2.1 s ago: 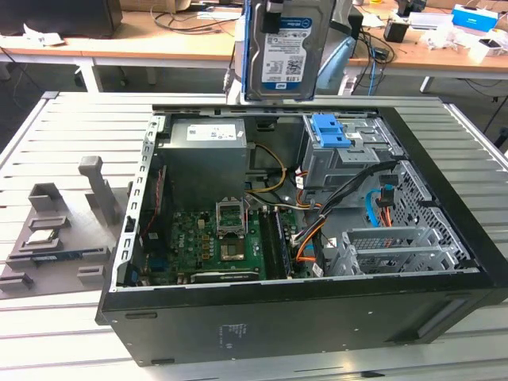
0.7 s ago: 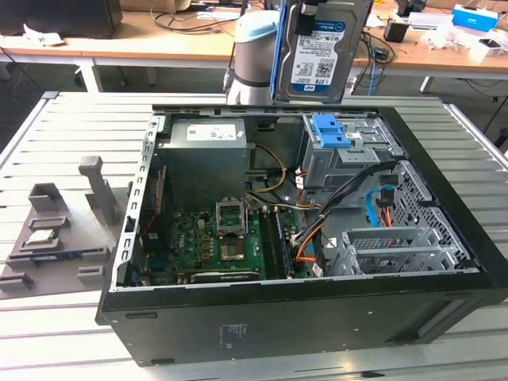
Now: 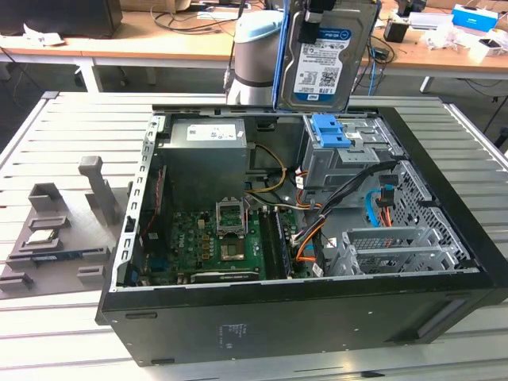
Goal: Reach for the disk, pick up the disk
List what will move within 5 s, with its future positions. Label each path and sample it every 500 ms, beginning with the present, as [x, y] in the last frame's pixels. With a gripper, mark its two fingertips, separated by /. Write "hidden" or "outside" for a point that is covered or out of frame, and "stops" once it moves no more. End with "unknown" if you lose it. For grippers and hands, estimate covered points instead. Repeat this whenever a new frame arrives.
hard disk in blue caddy: [322, 56] [326, 62] [330, 69] [334, 77] [337, 84] [342, 92] [346, 100] [351, 110] [355, 121] [361, 133] [368, 149]
gripper: [296, 36]/[300, 44] [299, 42]/[302, 51] [301, 47]/[305, 57] [304, 54]/[308, 65] [307, 64]/[311, 75] [310, 72]/[315, 85] [313, 80]/[318, 93] [317, 88]/[322, 103] [321, 100]/[327, 115] [325, 109]/[331, 126] [330, 122]/[337, 141]

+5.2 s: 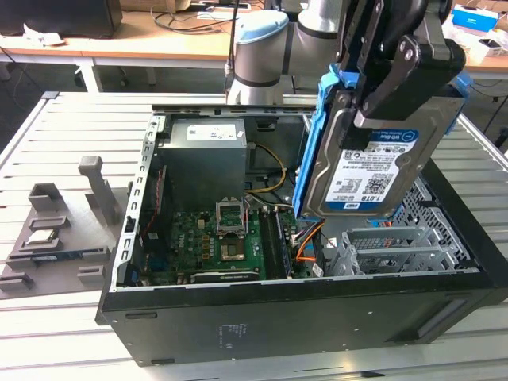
hard disk in blue caddy: [371, 155] [379, 163] [387, 170] [395, 175] [402, 180] [406, 184] [409, 189] [413, 191] [416, 186] [421, 183] [425, 180]
gripper: [333, 130]/[341, 150] [337, 141]/[345, 162] [350, 143]/[359, 164] [362, 150]/[372, 170] [366, 155]/[375, 176] [369, 163]/[379, 183] [372, 171]/[382, 191] [379, 167]/[389, 187] [383, 162]/[393, 181] [388, 158]/[399, 176] [395, 158]/[406, 175]

